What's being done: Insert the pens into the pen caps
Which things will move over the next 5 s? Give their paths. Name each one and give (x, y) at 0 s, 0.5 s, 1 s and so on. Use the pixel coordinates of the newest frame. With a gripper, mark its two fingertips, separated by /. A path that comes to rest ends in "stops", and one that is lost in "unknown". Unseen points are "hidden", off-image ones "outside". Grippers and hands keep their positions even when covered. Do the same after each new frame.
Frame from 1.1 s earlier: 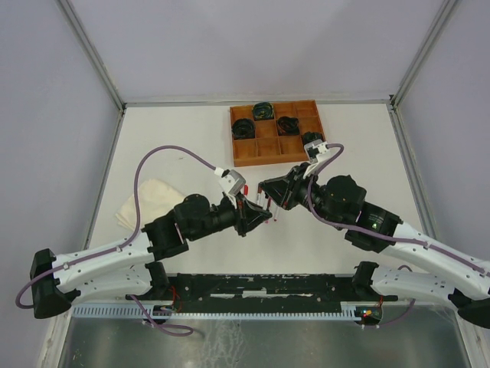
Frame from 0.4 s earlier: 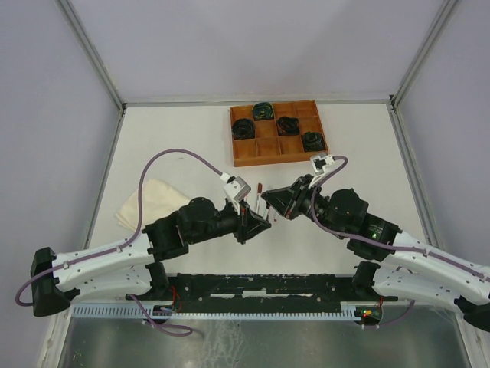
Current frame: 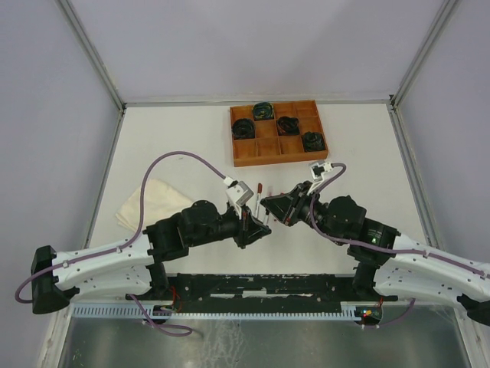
white pen with black cap: (266, 222) (264, 225) (264, 226) (267, 210) (272, 200) (277, 199) (283, 199) (289, 204) (289, 207) stops
robot's left gripper: (269, 224)/(270, 225) (267, 228)/(268, 229) (268, 229)/(269, 230) (271, 228)/(272, 229) (276, 202)/(277, 203) (273, 203)/(274, 204) (284, 206)/(285, 207) (298, 214)/(300, 215) (292, 217)/(294, 218) (286, 213)/(287, 214) (286, 215)/(288, 215)
robot's right gripper: (260, 203)/(262, 202) (258, 208)/(260, 207) (260, 209)/(262, 209) (262, 206)/(265, 205) (279, 209)/(286, 205) (290, 209)/(304, 205) (312, 207)/(327, 208) (328, 208)/(342, 211) (331, 213)/(347, 218) (330, 216)/(346, 220) (327, 218)/(343, 222)

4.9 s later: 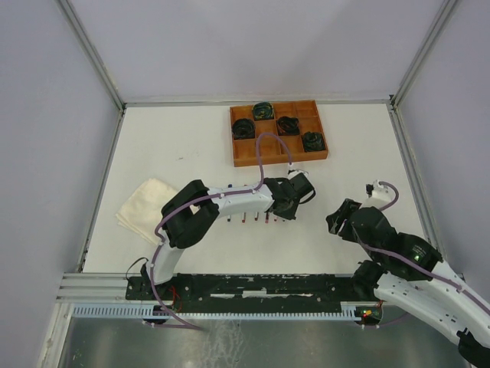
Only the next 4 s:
robot's left gripper: (286, 215)/(288, 215) (286, 215)/(289, 216) (286, 216)/(290, 217) (288, 217)/(290, 218) (287, 217)/(292, 219) (289, 216)/(295, 218) (270, 200)/(278, 203) (217, 190)/(231, 192) (184, 192)/(206, 191)
robot's right gripper: (327, 217)/(344, 222) (326, 218)/(342, 222) (326, 218)/(342, 222) (326, 218)/(342, 222) (325, 219)/(342, 223) (325, 218)/(341, 222) (325, 217)/(346, 220) (330, 206)/(355, 204) (336, 201)/(364, 199)

